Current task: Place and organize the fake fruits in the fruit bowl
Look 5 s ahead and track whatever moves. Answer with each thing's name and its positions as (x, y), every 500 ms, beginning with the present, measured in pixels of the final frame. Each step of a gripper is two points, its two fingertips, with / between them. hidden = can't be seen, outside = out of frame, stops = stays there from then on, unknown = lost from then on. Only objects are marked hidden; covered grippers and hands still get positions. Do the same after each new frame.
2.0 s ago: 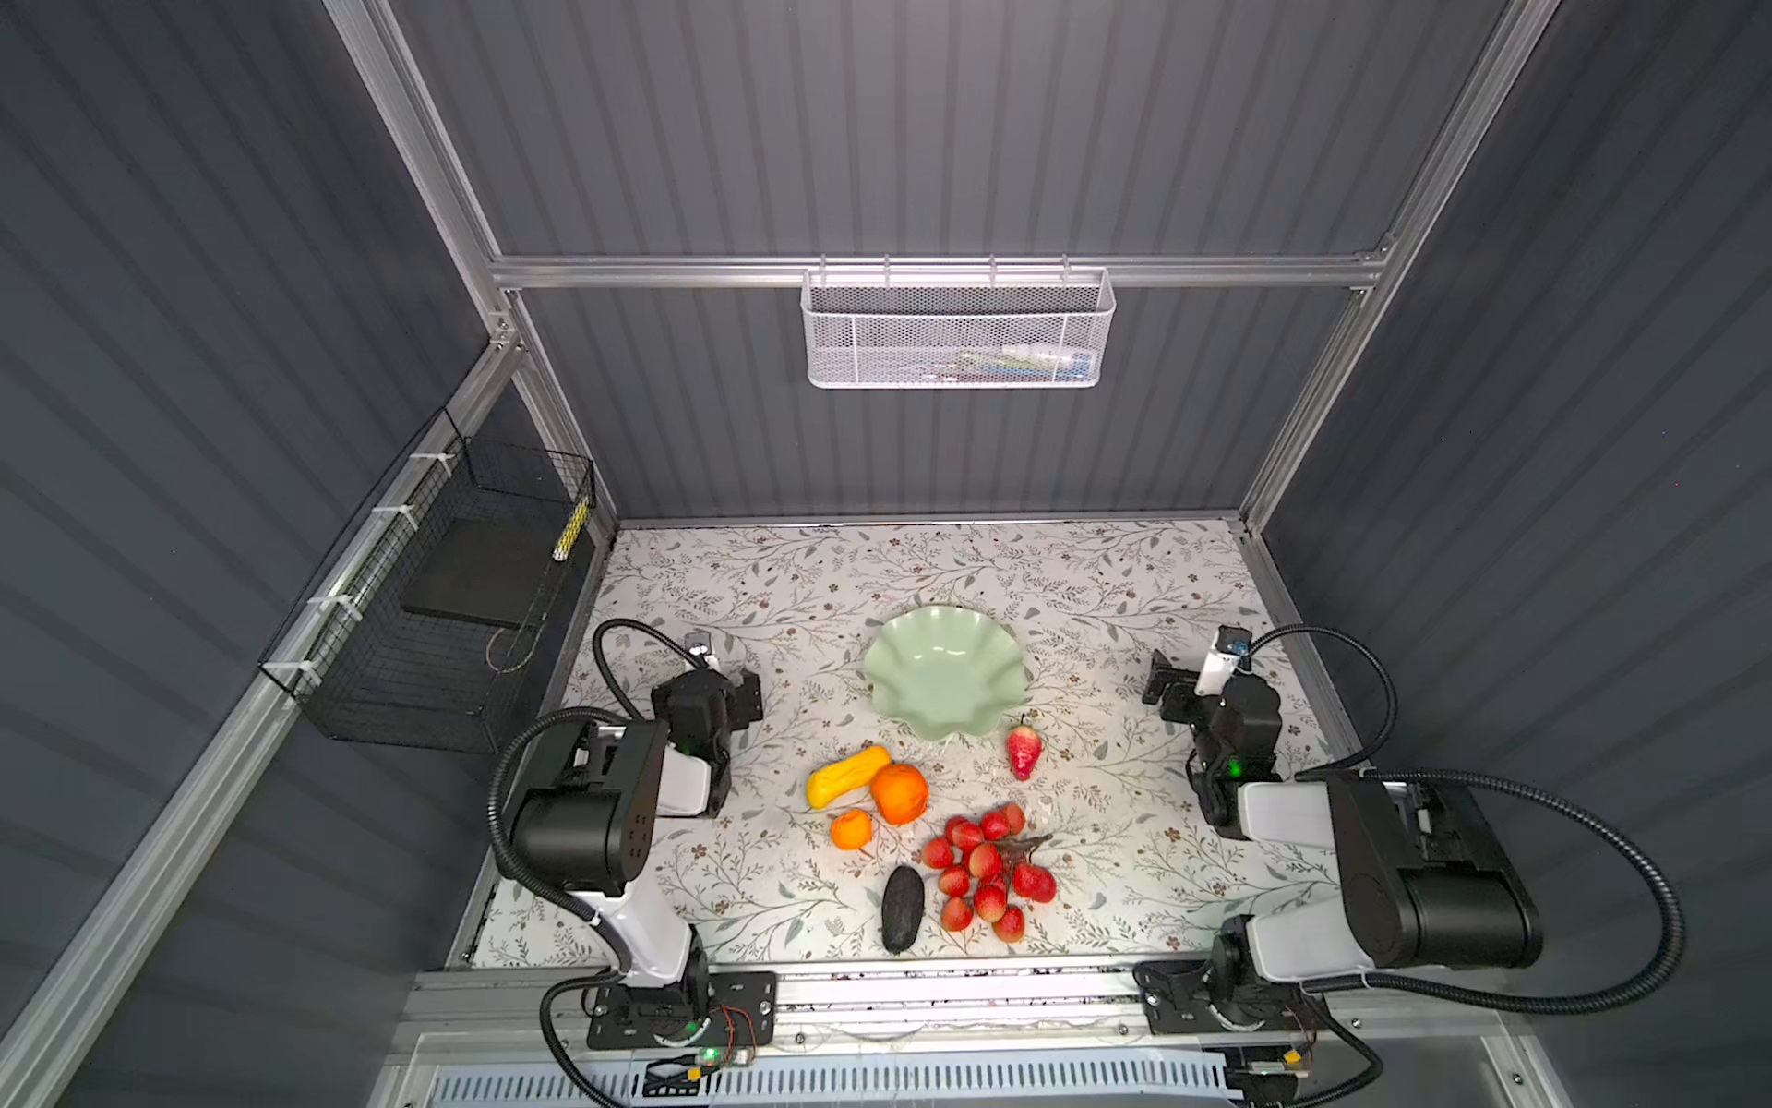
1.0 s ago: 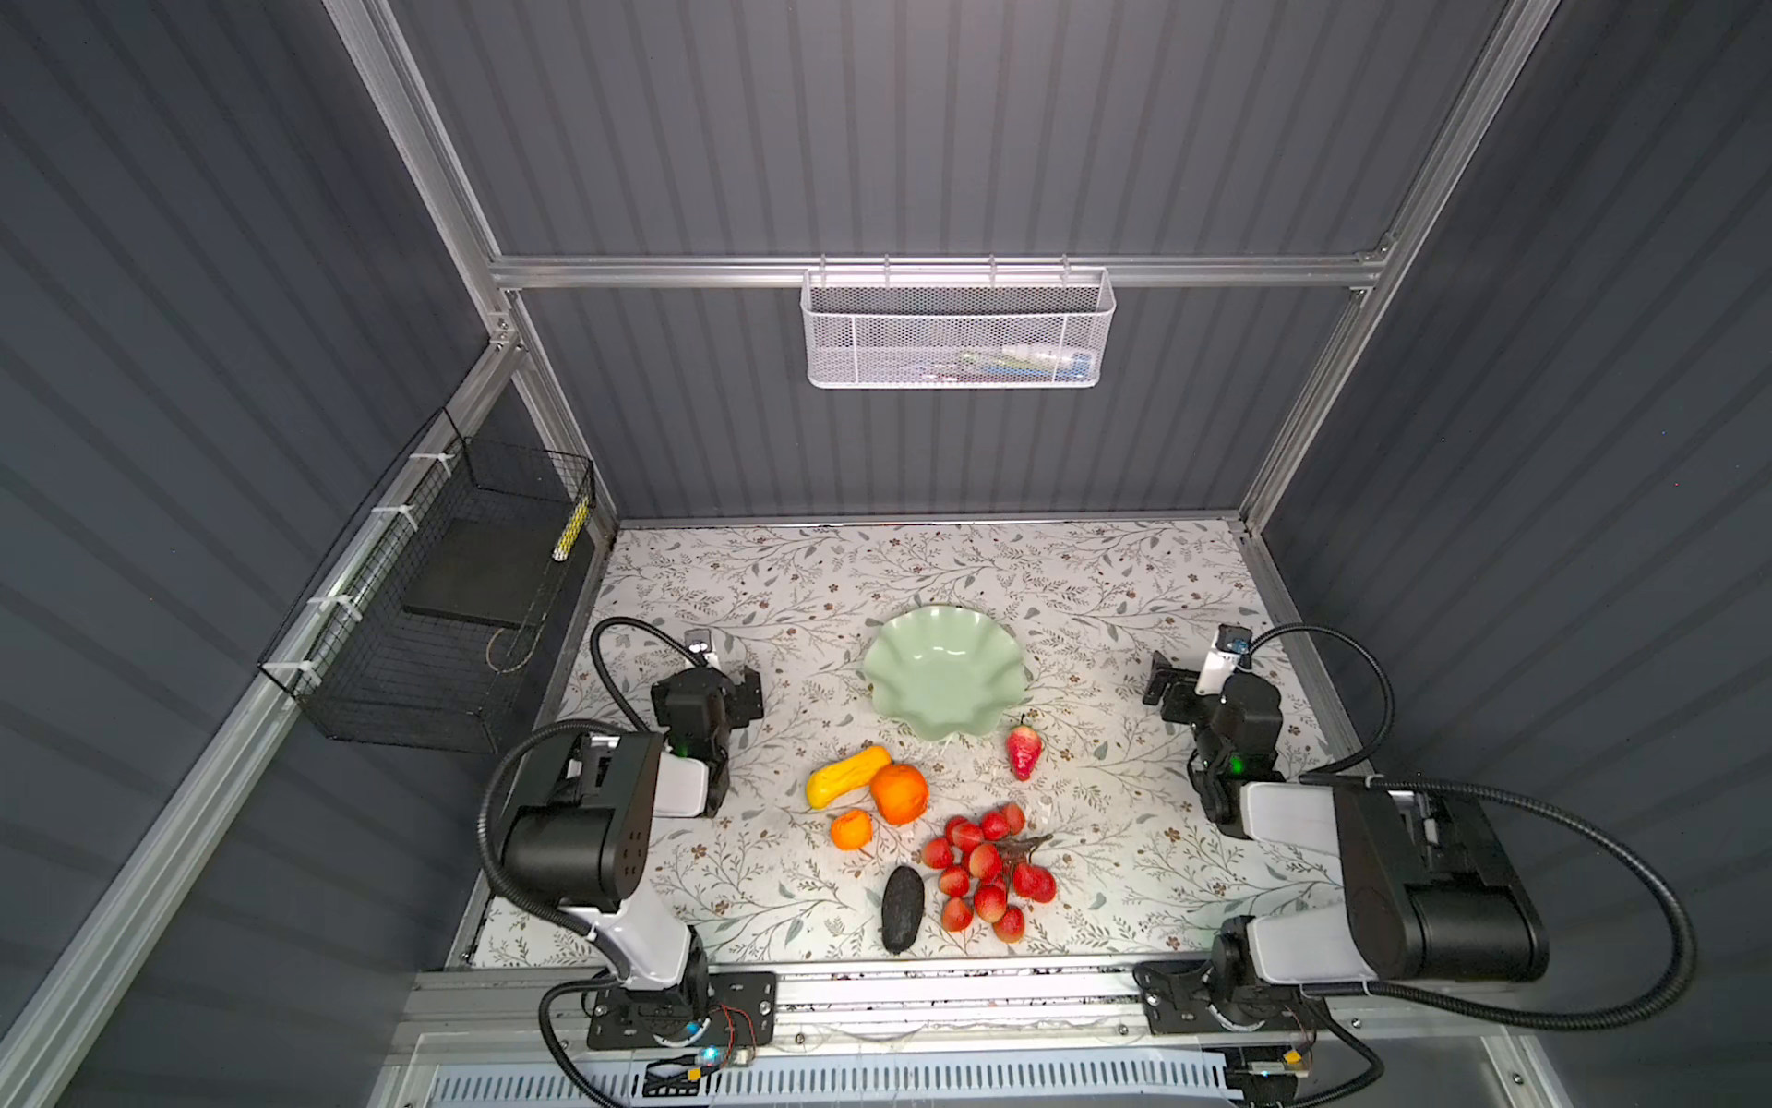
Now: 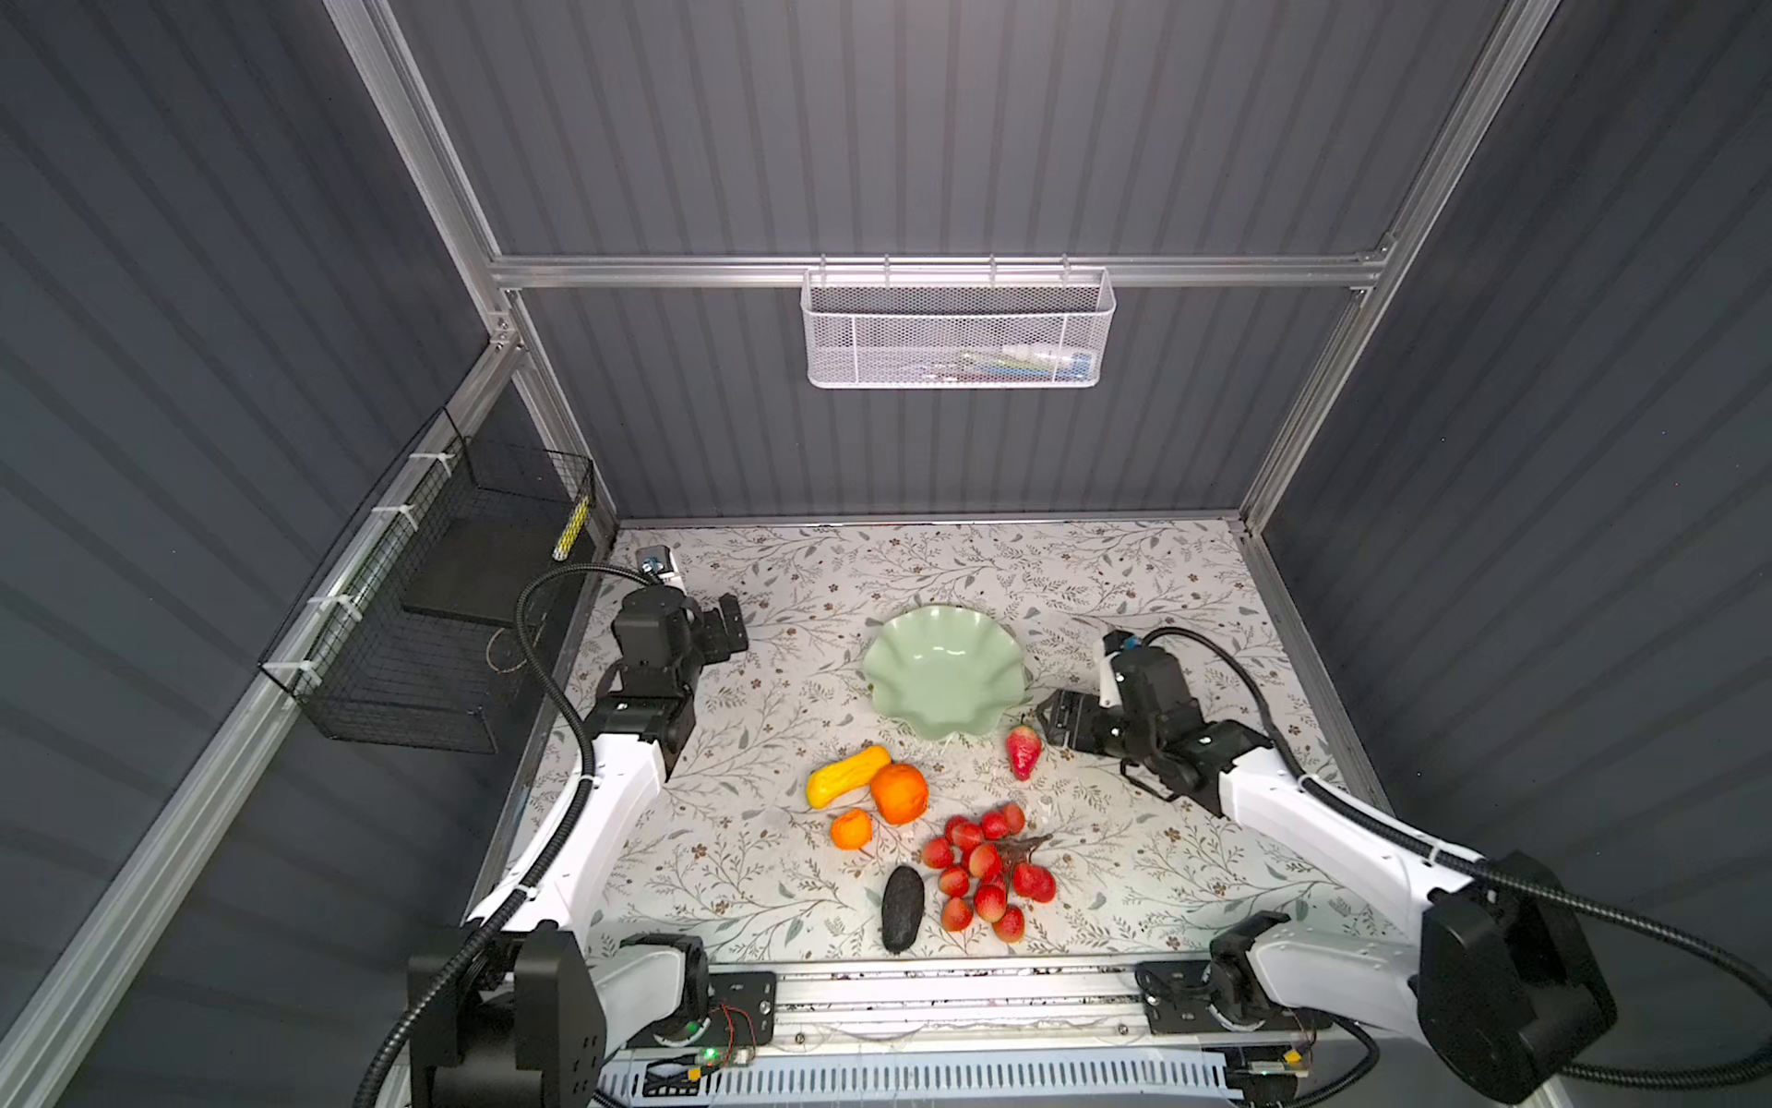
red apple: (1022, 751) (1023, 753) (1038, 753) (1051, 701) (990, 655) (963, 665) stops
long yellow fruit: (847, 776) (847, 776) (847, 776) (847, 776) (847, 776) (847, 776) (847, 776) (847, 776) (847, 776) (842, 758) (844, 713)
robot's left gripper: (653, 613)/(727, 599) (657, 616)/(732, 603) (660, 617)/(734, 605) (662, 619)/(736, 607) (660, 620)/(734, 608) (657, 622)/(730, 607) (722, 621)/(781, 619) (796, 721)/(848, 736) (816, 760)/(867, 779) (827, 765)/(869, 780) (825, 721)/(851, 731)
robot's right gripper: (1039, 711)/(1091, 721) (1001, 731)/(1048, 738) (1026, 737)/(1050, 742) (1035, 656)/(1060, 659) (952, 626)/(974, 624) (936, 647)/(971, 643) (951, 589)/(1007, 590) (1040, 631)/(1105, 641) (1055, 621)/(1119, 636) stops

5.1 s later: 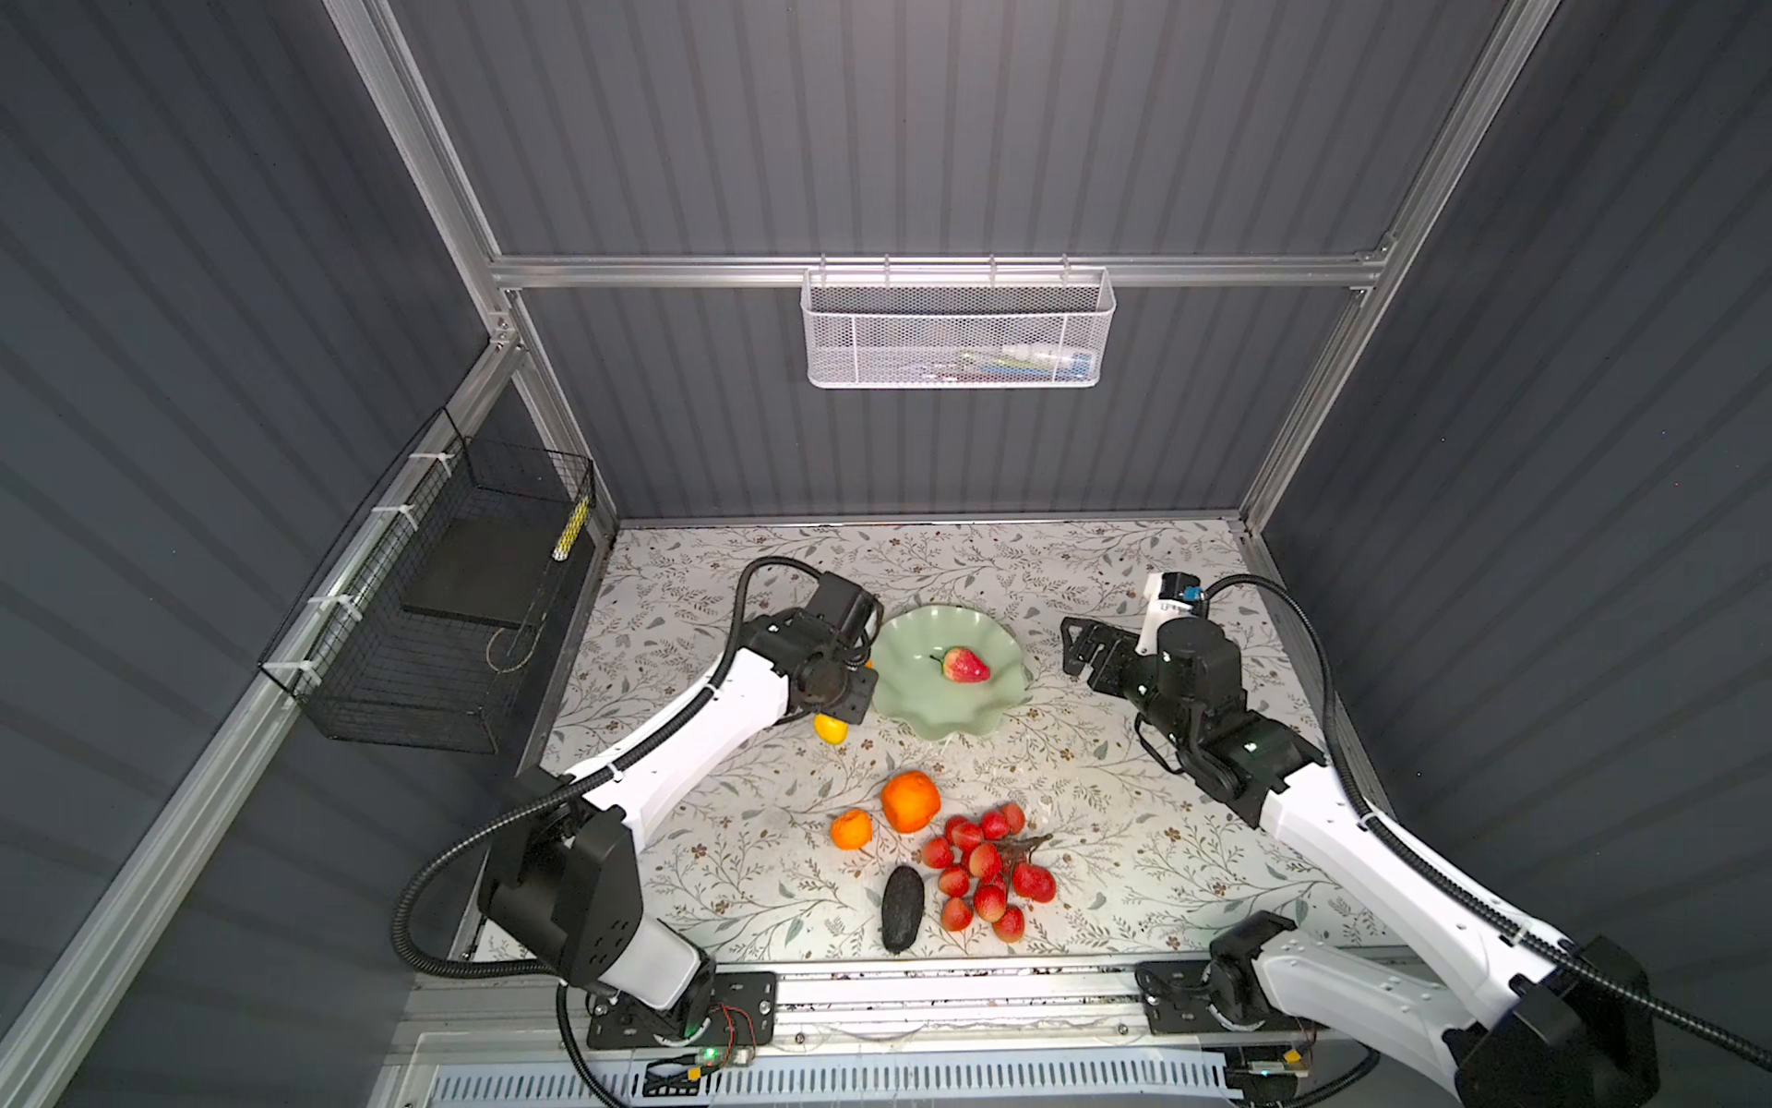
long yellow fruit: (845, 704) (909, 650) (923, 669) (927, 679) (927, 679) (927, 679) (927, 679) (927, 679) hidden (925, 679) (922, 678)
dark avocado: (903, 909) (903, 909) (903, 909) (903, 909) (903, 909) (902, 909) (897, 912) (891, 878) (908, 759) (947, 688) (952, 685)
robot's left gripper: (834, 691)/(860, 700) (904, 645)/(927, 652) (912, 667)/(945, 674) (902, 621)/(949, 630) (748, 614)/(822, 609) (691, 650)/(767, 633) (671, 658)/(750, 639) (666, 665)/(746, 647) (690, 675)/(767, 660) (757, 724)/(821, 714) (784, 773)/(836, 756)
robot's right gripper: (1064, 622)/(1126, 640) (1074, 623)/(1136, 642) (1083, 633)/(1145, 652) (1069, 647)/(1131, 664) (939, 770)/(1001, 759) (889, 890)/(944, 870) (859, 918)/(912, 900) (864, 909)/(895, 897) (899, 715)/(929, 711) (933, 673)/(961, 666) (926, 683)/(964, 670)

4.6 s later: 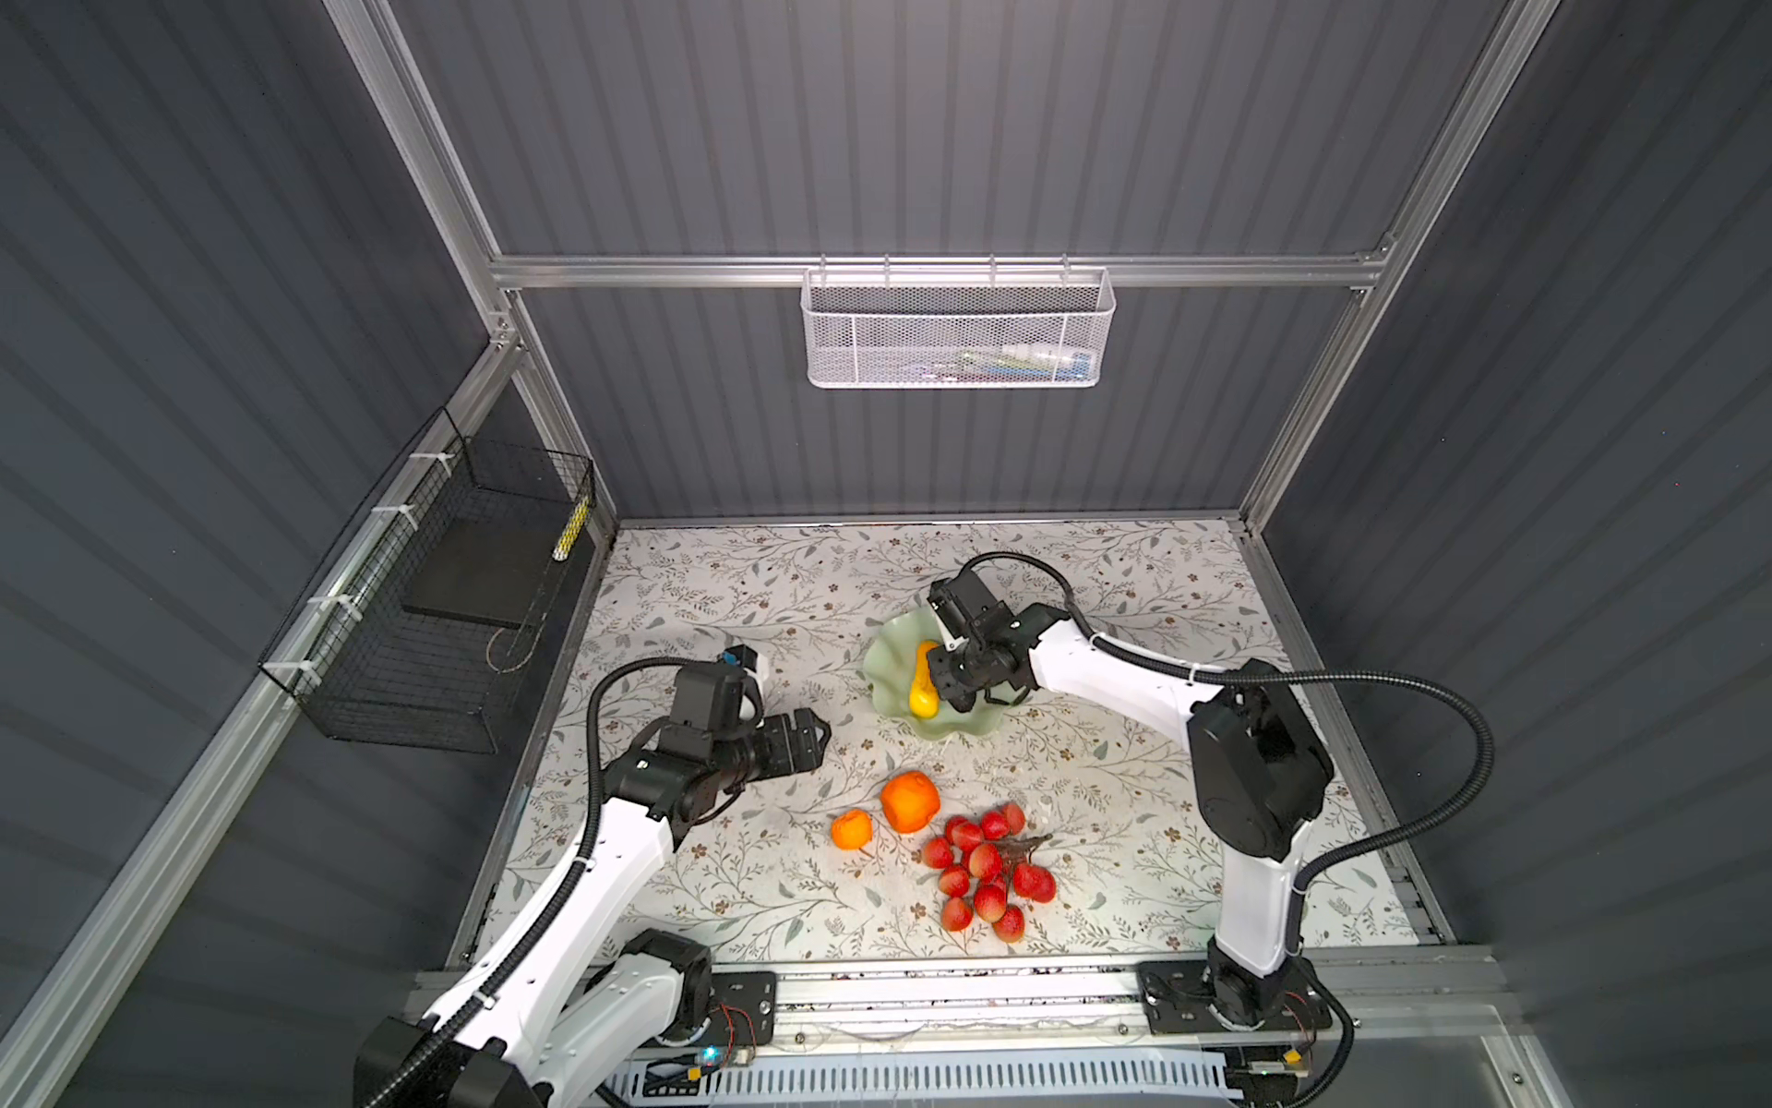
small orange: (850, 828) (850, 828) (850, 828) (851, 827) (861, 796) (890, 672) (887, 638) stops
robot's left gripper: (768, 743)/(828, 732) (790, 782)/(839, 764) (825, 810)/(874, 799) (834, 826)/(878, 818) (839, 811)/(868, 806) (896, 653)/(924, 653) (880, 629)/(906, 625) (877, 634)/(920, 624) (837, 555)/(901, 547) (729, 585)/(809, 583) (706, 584)/(789, 587)
robot's right gripper: (932, 678)/(960, 670) (923, 674)/(967, 660) (966, 641)/(1032, 633) (996, 643)/(1063, 642) (1001, 648)/(1067, 649) (1030, 644)/(1097, 648) (1070, 662)/(1139, 669) (1071, 664)/(1141, 670) (1018, 680)/(1084, 678) (894, 782)/(955, 758) (875, 816)/(933, 789)

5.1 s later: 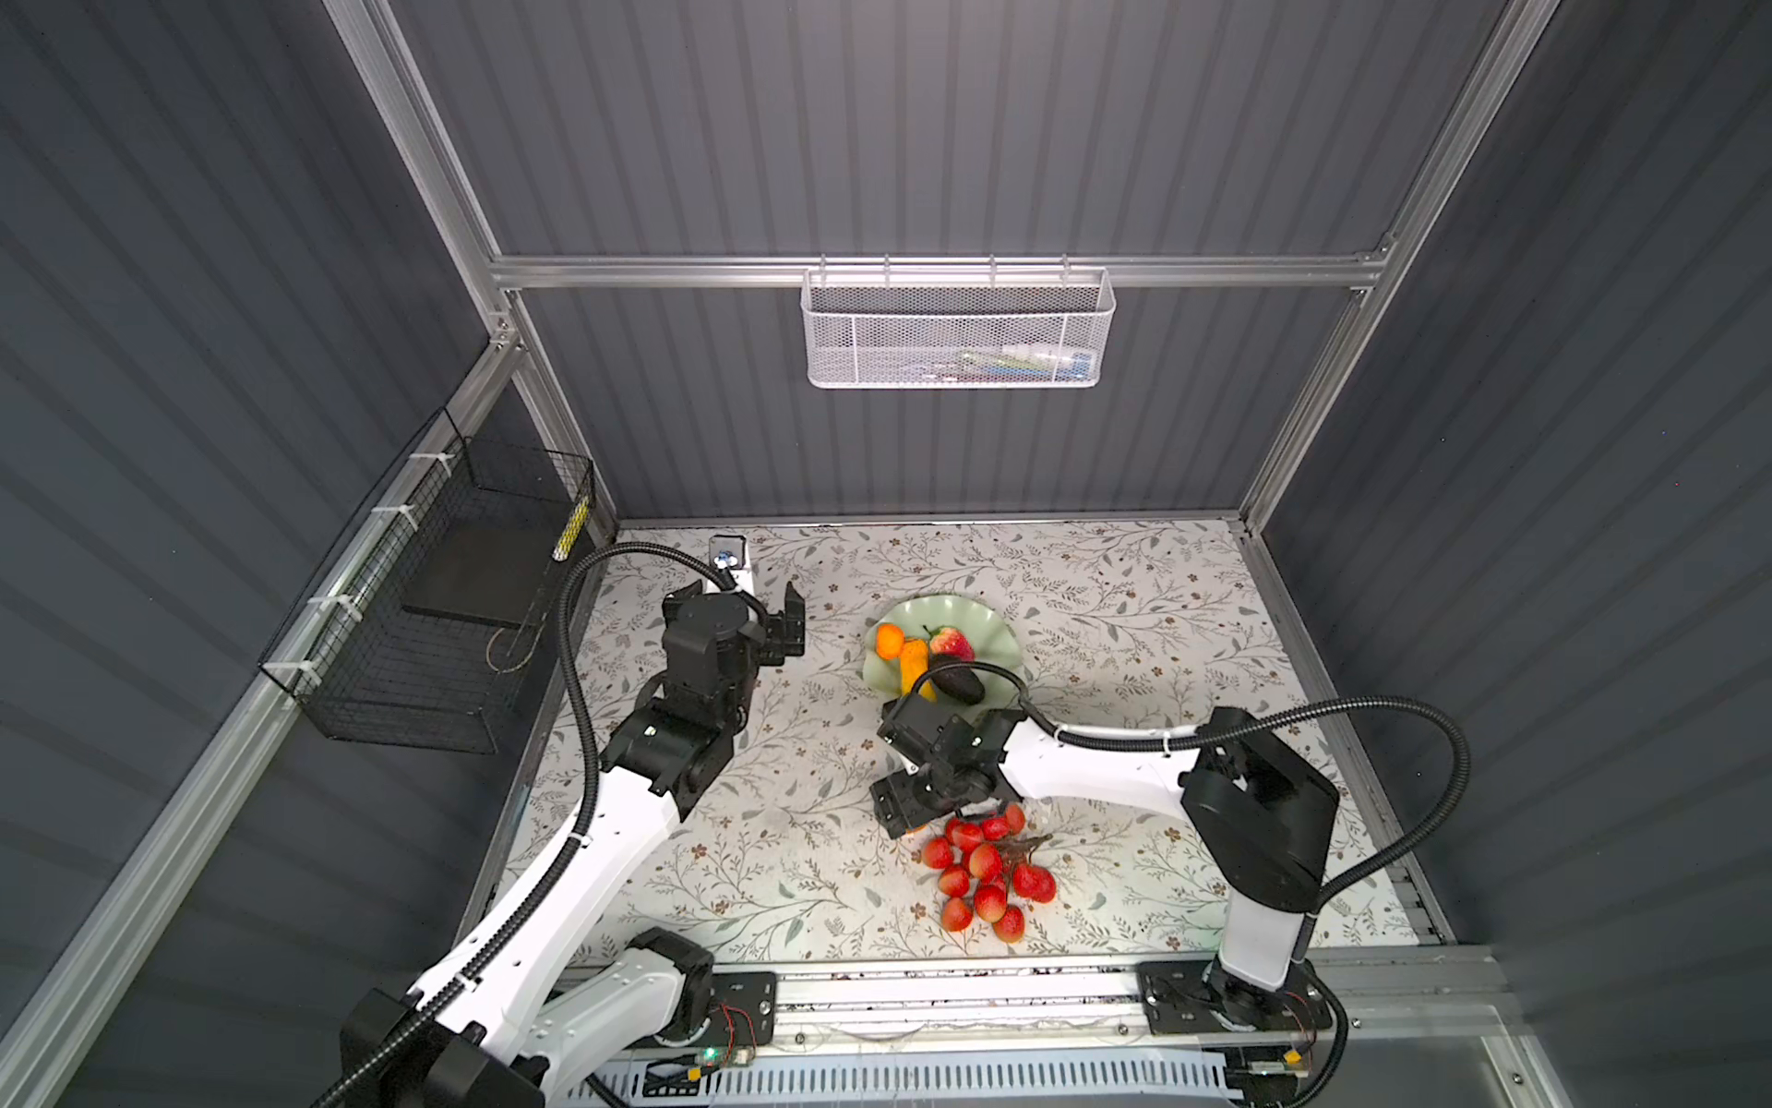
large orange: hidden (955, 634) hidden (927, 618) stops
bunch of red lychees: (986, 870) (986, 870) (986, 870) (986, 870) (986, 870) (986, 870) (986, 870) (986, 870) (988, 867) (986, 833) (949, 718)
robot's left gripper: (704, 584)/(788, 587) (701, 588)/(785, 590) (708, 592)/(790, 596) (713, 592)/(794, 598) (728, 593)/(808, 602) (760, 600)/(834, 616) stops
robot's right gripper: (877, 818)/(932, 793) (899, 739)/(940, 724) (924, 603)/(964, 595) (909, 624)/(953, 611) (934, 594)/(993, 583) (1025, 765)/(1077, 756) (1020, 833)/(1061, 824) (1007, 847)/(1036, 840) (1014, 846)/(1026, 843) (1009, 812)/(1014, 810) (979, 665)/(983, 664)

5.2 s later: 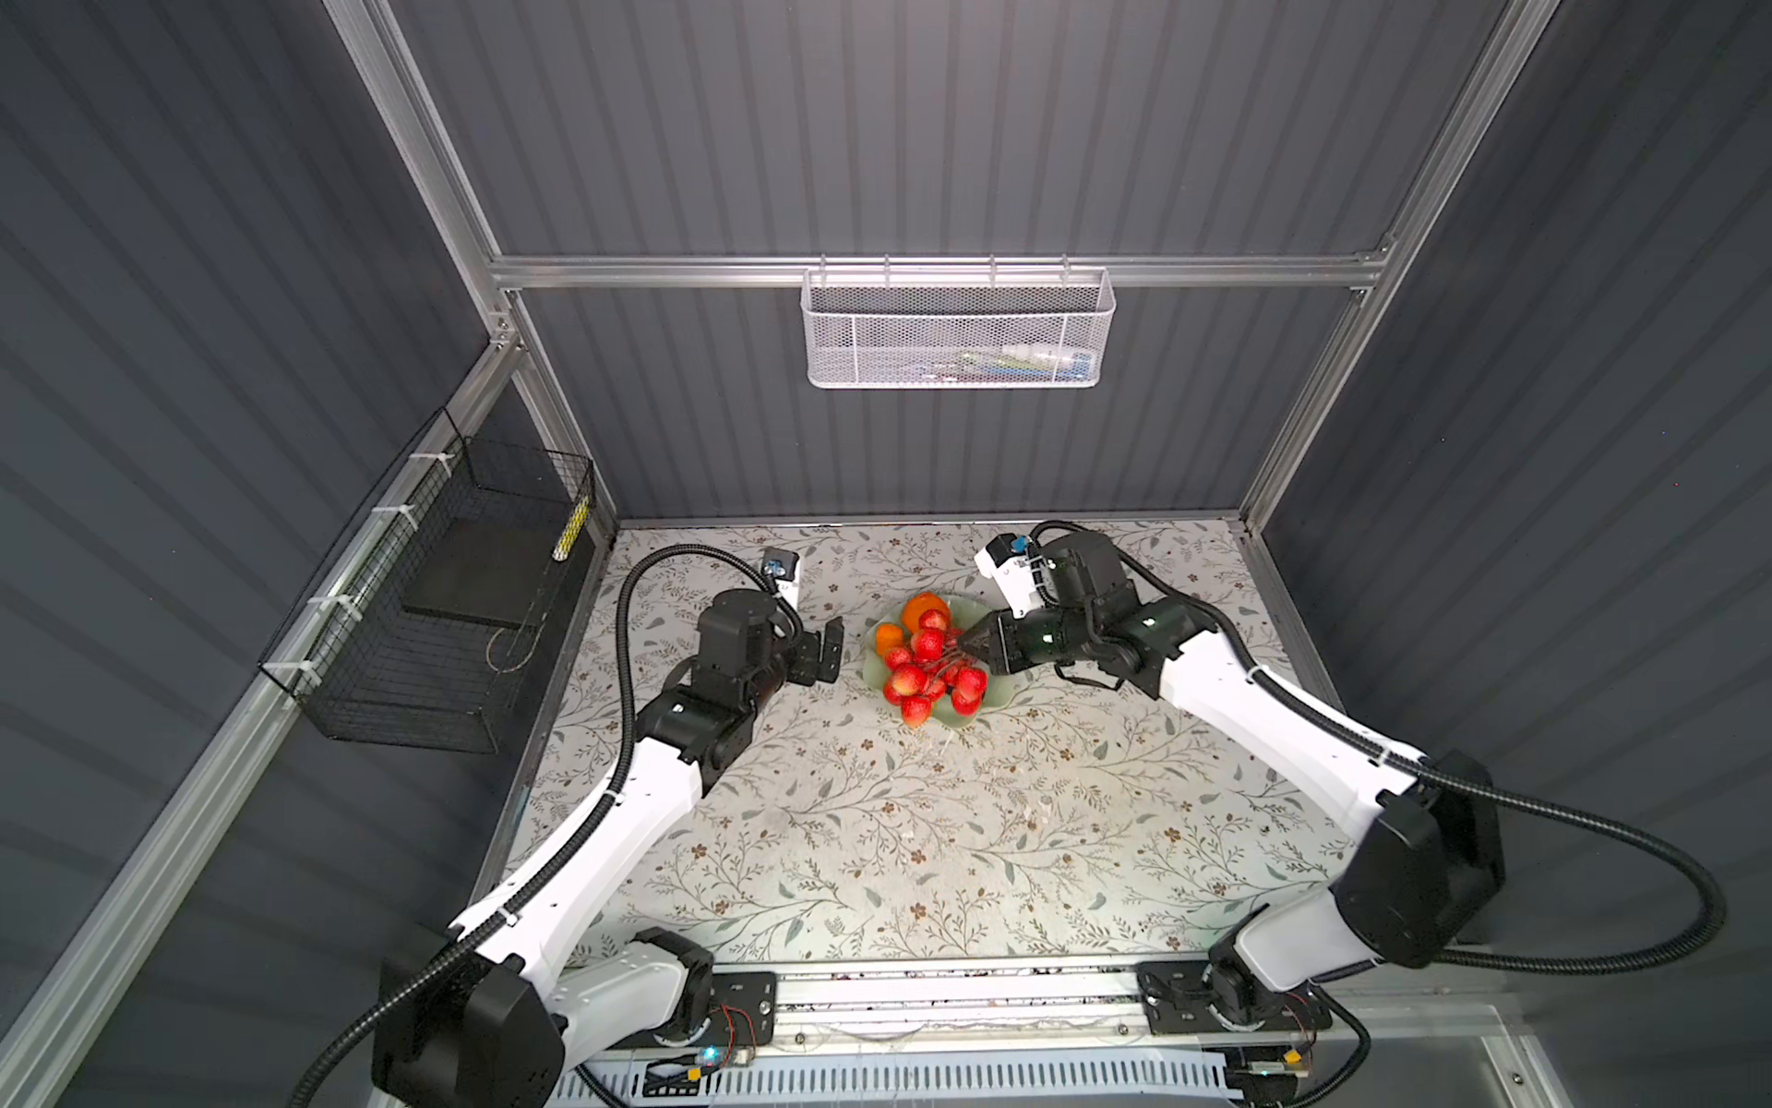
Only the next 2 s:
robot's left gripper: (766, 605)/(839, 622) (765, 604)/(839, 621) (748, 596)/(824, 608) (687, 677)/(757, 677) (687, 691)/(752, 687)
robot's right gripper: (958, 644)/(962, 643) (959, 644)/(976, 641) (1003, 586)/(1059, 576) (1159, 657)/(1233, 670) (1162, 663)/(1231, 675)

